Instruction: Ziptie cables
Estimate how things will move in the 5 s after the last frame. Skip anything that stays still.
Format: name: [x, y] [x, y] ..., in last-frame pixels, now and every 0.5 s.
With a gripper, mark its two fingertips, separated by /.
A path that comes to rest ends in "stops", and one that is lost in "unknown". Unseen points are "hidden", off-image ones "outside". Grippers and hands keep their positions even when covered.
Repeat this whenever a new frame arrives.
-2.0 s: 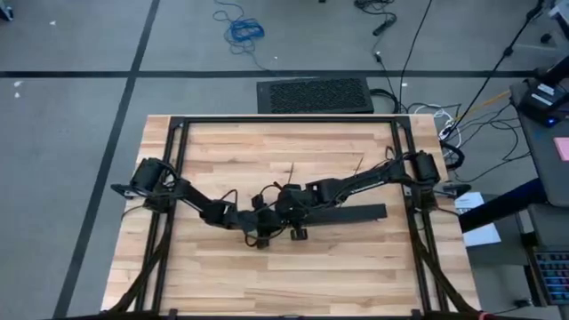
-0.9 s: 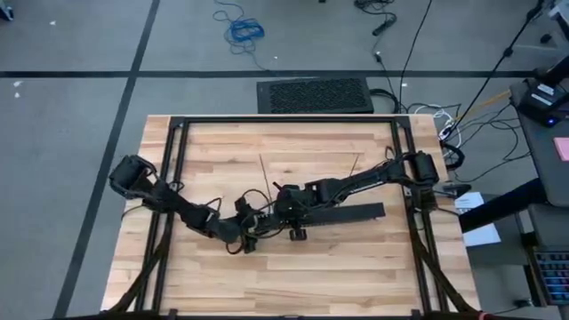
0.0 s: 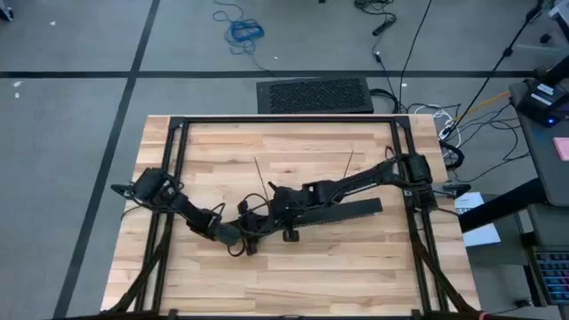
right gripper: [277, 212]/[277, 216] [282, 212]/[282, 216] [280, 213]/[280, 217] [279, 211]/[279, 215] [288, 209]/[288, 212] [285, 208]/[285, 212] [287, 210]/[287, 213] [288, 211]/[288, 214] [277, 212]/[277, 216] [282, 211]/[282, 215] [284, 212]/[284, 215]

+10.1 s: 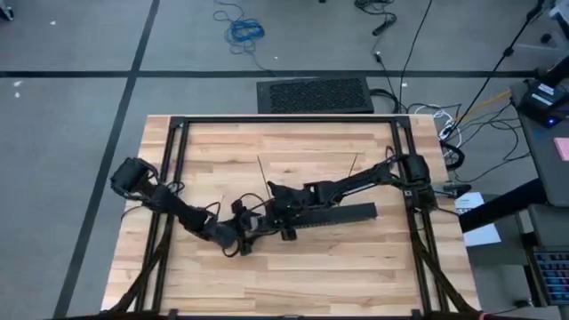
right gripper: [276, 212]/[276, 215] [276, 212]/[276, 215] [276, 210]/[276, 213] [275, 210]/[275, 214] [276, 211]/[276, 214] [280, 212]/[280, 215] [285, 212]/[285, 216] [277, 215]/[277, 219] [280, 214]/[280, 217] [275, 217]/[275, 221] [264, 221]/[265, 225]

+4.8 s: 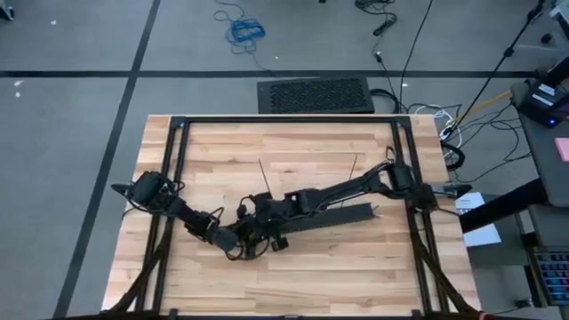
left gripper: [271, 219]/[272, 221] [273, 219]/[274, 221] [272, 219]/[273, 221] [272, 219]/[272, 221] [273, 219]/[274, 221] [274, 219]/[275, 221] [274, 219]/[275, 222] [273, 219]/[274, 222] [272, 220]/[274, 224] [275, 218]/[276, 231] [286, 216]/[286, 236]
right gripper: [265, 221]/[266, 225] [263, 221]/[264, 225] [263, 221]/[263, 225] [261, 222]/[262, 225] [262, 222]/[263, 225] [265, 222]/[266, 226] [268, 224]/[268, 228] [270, 226]/[271, 229] [286, 222]/[286, 225] [316, 214]/[316, 217] [341, 209]/[341, 212]

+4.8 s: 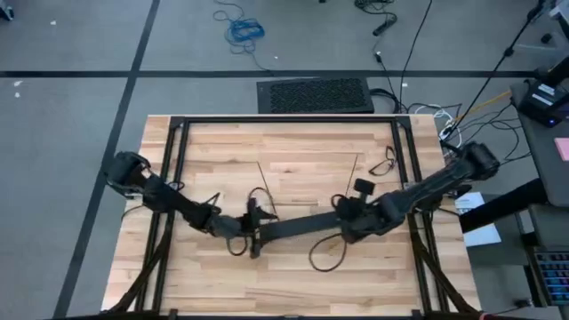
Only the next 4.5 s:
left gripper: [278, 217]/[278, 237] [298, 214]/[297, 234] [318, 211]/[316, 231] [294, 194]/[295, 215] [261, 184]/[263, 204] [245, 183]/[246, 202] [240, 175]/[243, 193] [238, 164]/[243, 183] [236, 160]/[243, 177] [236, 160]/[243, 177]
right gripper: [336, 210]/[336, 212] [348, 209]/[348, 211] [361, 208]/[360, 210] [366, 196]/[366, 198] [360, 191]/[360, 193] [352, 194]/[352, 196] stops

